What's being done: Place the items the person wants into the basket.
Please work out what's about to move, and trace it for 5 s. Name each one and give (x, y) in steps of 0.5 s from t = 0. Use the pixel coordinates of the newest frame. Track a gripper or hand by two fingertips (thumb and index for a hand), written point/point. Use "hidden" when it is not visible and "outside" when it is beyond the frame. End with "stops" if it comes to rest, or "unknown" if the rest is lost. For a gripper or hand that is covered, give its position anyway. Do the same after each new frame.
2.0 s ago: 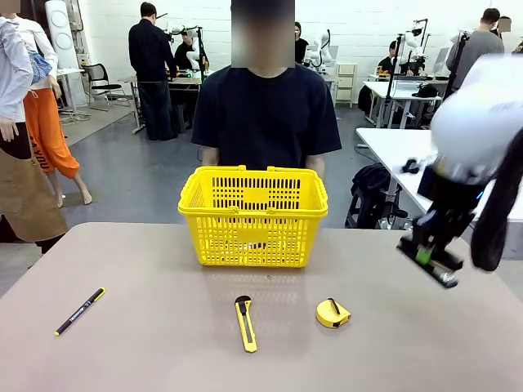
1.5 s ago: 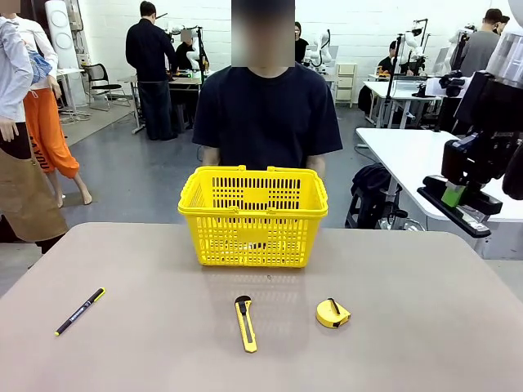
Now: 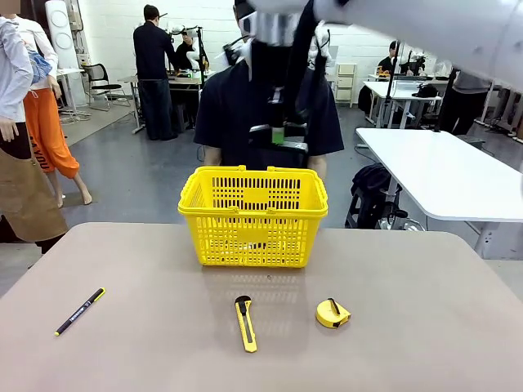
black stapler: (279, 140) (272, 144) (265, 149) (259, 170) (253, 185) (249, 198) (253, 209) (256, 221) (252, 235) (250, 247) (250, 247)
robot's right gripper: (252, 161)/(250, 168) (241, 166)/(239, 173) (240, 168)/(238, 175) (233, 195)/(234, 201) (233, 213)/(234, 218) (225, 223)/(226, 229) (229, 233)/(230, 239) (235, 245)/(235, 251) (235, 236)/(236, 250) (234, 230)/(235, 246) (234, 224)/(235, 239)

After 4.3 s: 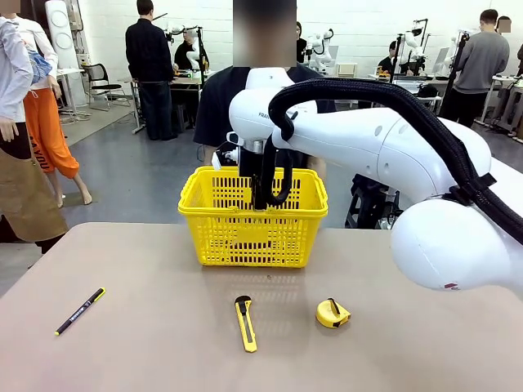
robot's right gripper: (234, 234)/(235, 248) (234, 224)/(235, 240) (245, 216)/(241, 229) (292, 188)/(277, 199) (364, 217)/(345, 228) (393, 237)/(374, 257) (391, 234)/(373, 253) (457, 190)/(441, 207) outside outside outside

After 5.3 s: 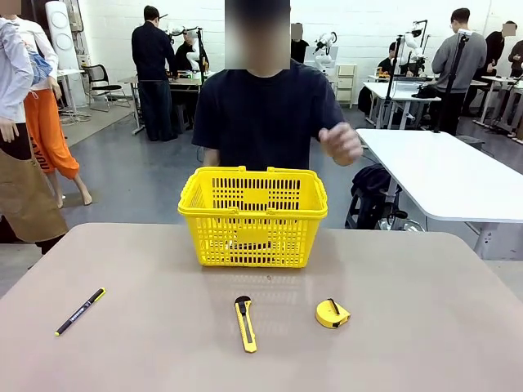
person's hand: (321, 132)/(328, 134) (319, 225)/(326, 249) (320, 215)/(328, 241) (319, 204)/(326, 231) (323, 199)/(331, 226) (324, 194)/(332, 220) (325, 186)/(333, 214) (331, 184)/(338, 209) outside outside (332, 184)/(340, 210)
robot's right gripper: outside outside outside outside (394, 230)/(367, 253) (367, 230)/(340, 244) (359, 232)/(331, 249) (359, 234)/(331, 251) (340, 281)/(310, 300) (331, 308)/(304, 330) (329, 328)/(304, 350)

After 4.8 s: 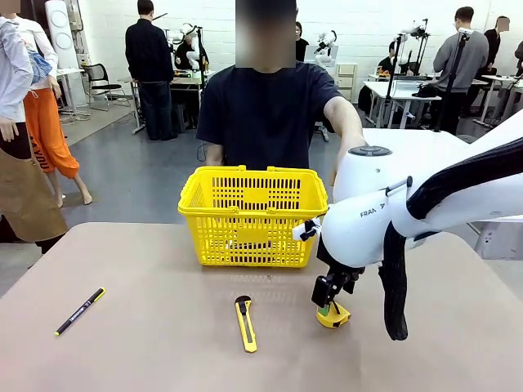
yellow tape measure: (333, 314) (333, 314) (333, 314) (334, 307) (345, 260) (363, 200) (346, 181) (317, 158) (260, 149) (255, 155) (258, 167)
robot's right gripper: (328, 319)/(303, 341) (329, 334)/(304, 356) (318, 346)/(313, 351) (318, 346)/(313, 351) (333, 284)/(314, 298) (344, 221)/(323, 233) (344, 221)/(322, 234) (293, 170)/(277, 180) (239, 176)/(230, 187) (234, 180)/(227, 192) (239, 190)/(233, 201)

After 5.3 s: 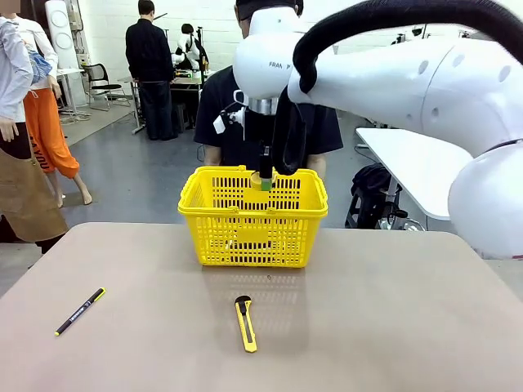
yellow tape measure: (261, 180) (262, 198) (262, 214) (262, 223) (262, 230) (262, 238) stops
robot's right gripper: (244, 205)/(241, 217) (245, 224)/(244, 235) (245, 239)/(245, 250) (244, 235)/(243, 249) (243, 232)/(242, 247) (261, 181)/(254, 194) (329, 177)/(309, 187) (390, 256)/(366, 275) (392, 268)/(369, 288) (390, 268)/(367, 289) (430, 219)/(406, 239)

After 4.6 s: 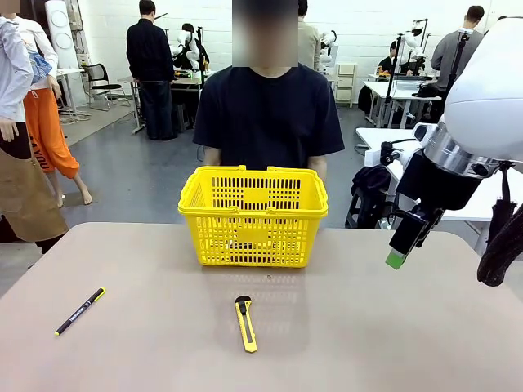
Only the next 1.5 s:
robot's right gripper: (390, 268)/(367, 289) (461, 200)/(438, 219) outside outside

